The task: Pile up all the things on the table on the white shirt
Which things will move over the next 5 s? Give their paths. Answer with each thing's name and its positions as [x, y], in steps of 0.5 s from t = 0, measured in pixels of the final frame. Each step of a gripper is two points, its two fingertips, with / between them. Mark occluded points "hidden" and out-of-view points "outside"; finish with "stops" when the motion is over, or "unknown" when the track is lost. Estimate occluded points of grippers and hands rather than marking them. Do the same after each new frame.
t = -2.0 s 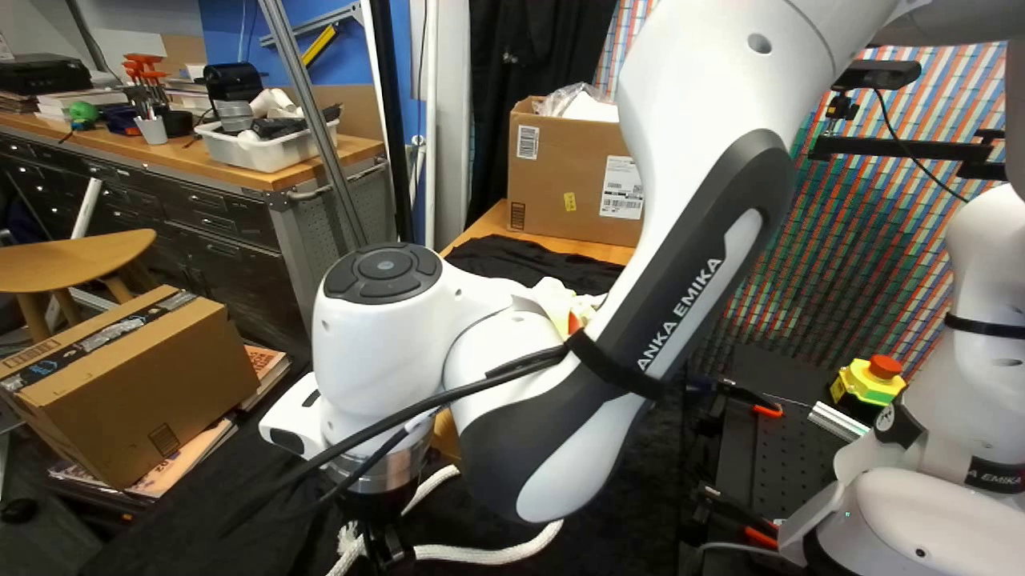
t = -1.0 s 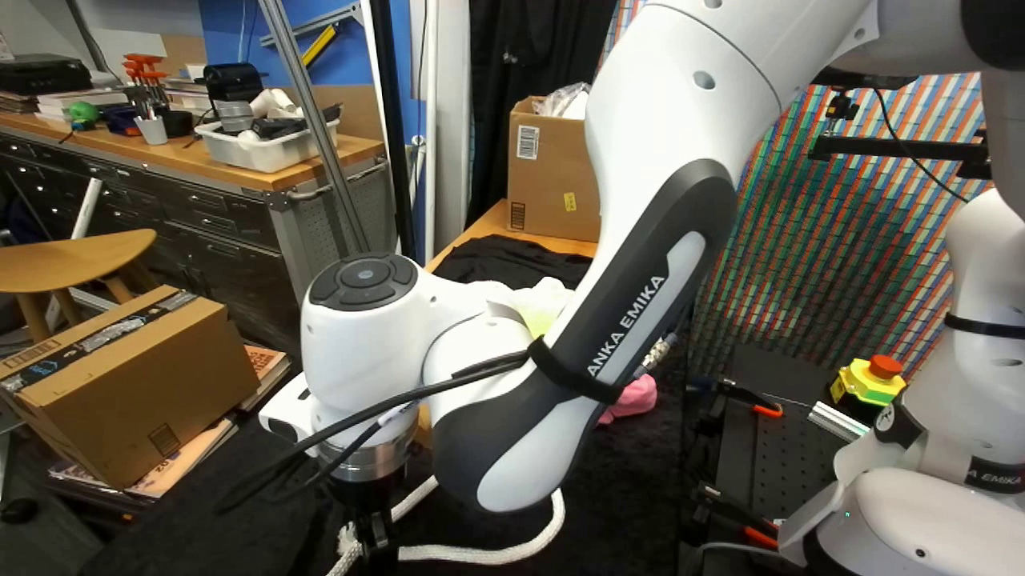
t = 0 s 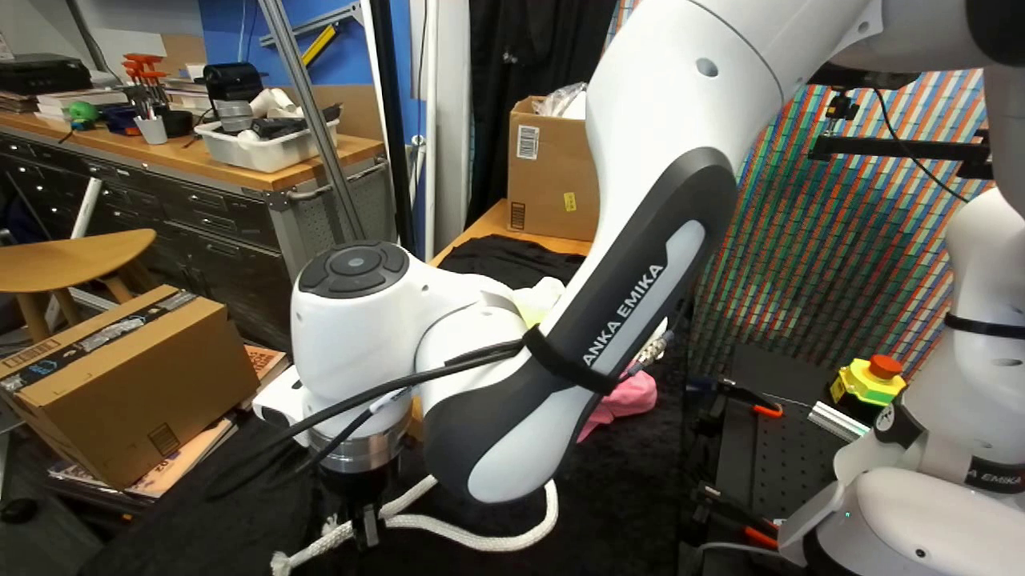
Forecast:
white looped rope: [426, 517] [421, 464] [452, 347] [488, 319] [525, 291] [541, 340] [543, 344] [546, 344] [546, 344] [546, 344] hidden
gripper: [362, 521]/[363, 530] [355, 458]/[356, 467] [413, 311]/[412, 318] [485, 217]/[482, 221] [524, 252]/[522, 257] [552, 297]/[544, 313] [560, 281]/[539, 319] [551, 263]/[529, 306] [531, 289]/[513, 340] [527, 407]/[517, 478] [531, 507]/outside

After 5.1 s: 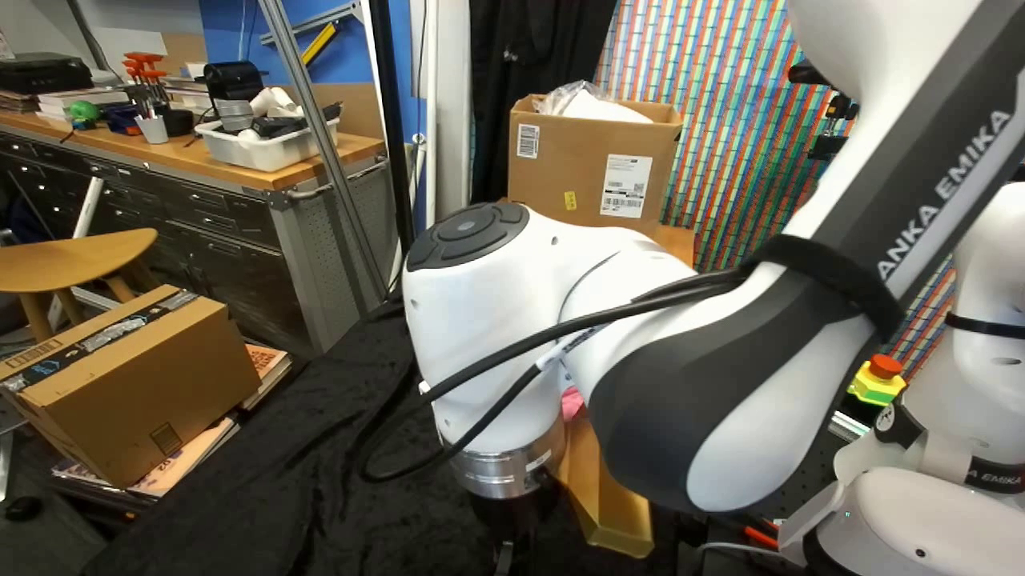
gripper: [531, 515]/outside [540, 554]/outside [549, 564]/outside [542, 559]/outside outside outside outside outside outside outside outside

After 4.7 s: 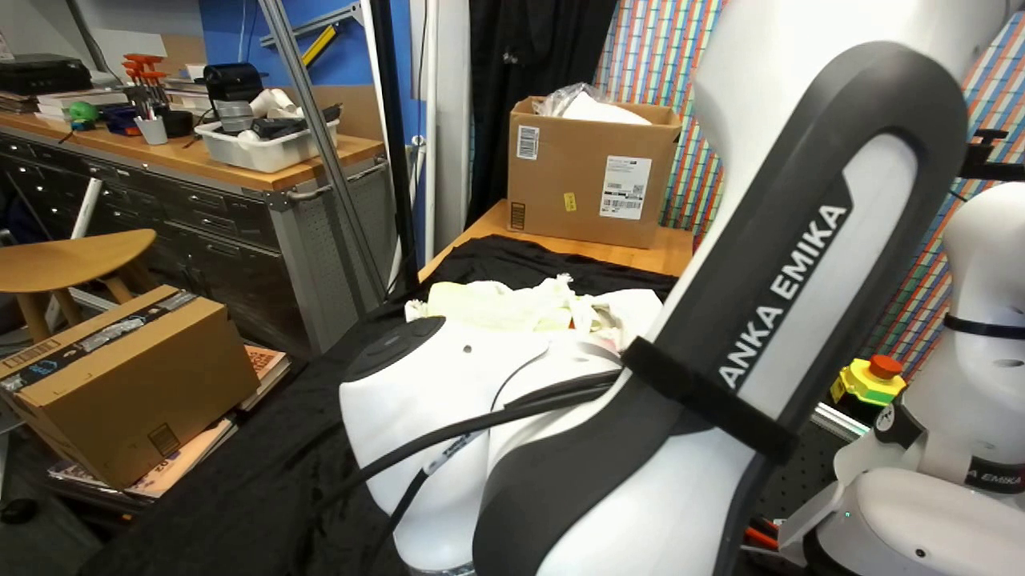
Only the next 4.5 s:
peach printed shirt: hidden hidden [533, 560] [508, 466] [505, 358] [493, 317] [493, 321] [491, 333] stops
gripper: outside outside outside [515, 406]/[512, 411] [515, 295]/[511, 297] [500, 263]/[495, 264] [504, 269]/[498, 270] [527, 268]/[500, 274] [575, 268]/[540, 283] [632, 262]/[601, 286]

